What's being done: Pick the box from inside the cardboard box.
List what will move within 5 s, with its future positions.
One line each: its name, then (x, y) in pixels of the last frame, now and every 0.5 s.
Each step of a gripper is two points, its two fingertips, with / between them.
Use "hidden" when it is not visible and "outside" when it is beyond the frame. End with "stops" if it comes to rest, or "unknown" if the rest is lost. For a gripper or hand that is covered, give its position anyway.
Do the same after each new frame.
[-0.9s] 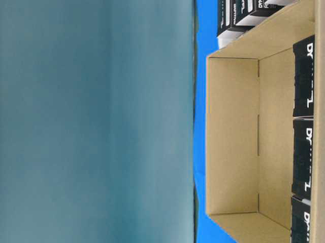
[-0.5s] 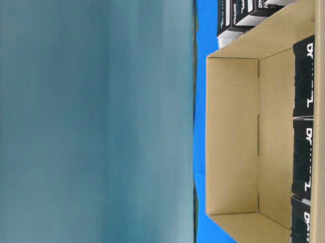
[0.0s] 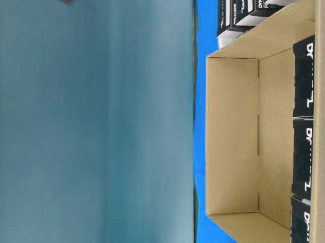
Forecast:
black Dynamixel box: (313, 77) (313, 77) (313, 77) (313, 77) (313, 77) (313, 77) (312, 78) (305, 80) (298, 79) (294, 77) (295, 76)
black Dynamixel box: (312, 159) (312, 159) (312, 159) (312, 159) (312, 159) (312, 159) (311, 159) (306, 159) (303, 157) stops
black robot gripper: (69, 2)/(67, 1) (174, 36)/(171, 41) (203, 60)/(200, 66) (238, 77)/(233, 83) (286, 82)/(280, 85) (322, 80)/(312, 83) (322, 85)/(313, 87) (313, 90)/(305, 90) (300, 87)/(292, 88) (301, 69)/(284, 81) (321, 62)/(288, 83)

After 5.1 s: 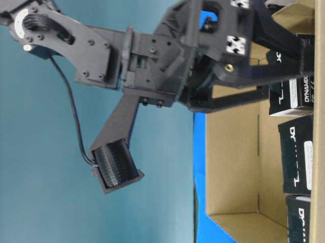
black Dynamixel box: (295, 75) (293, 78) (224, 42) (156, 7) hidden hidden hidden hidden hidden hidden hidden
black robot gripper: (324, 62)/(288, 83) (324, 68)/(289, 84) outside outside outside outside outside outside outside outside outside

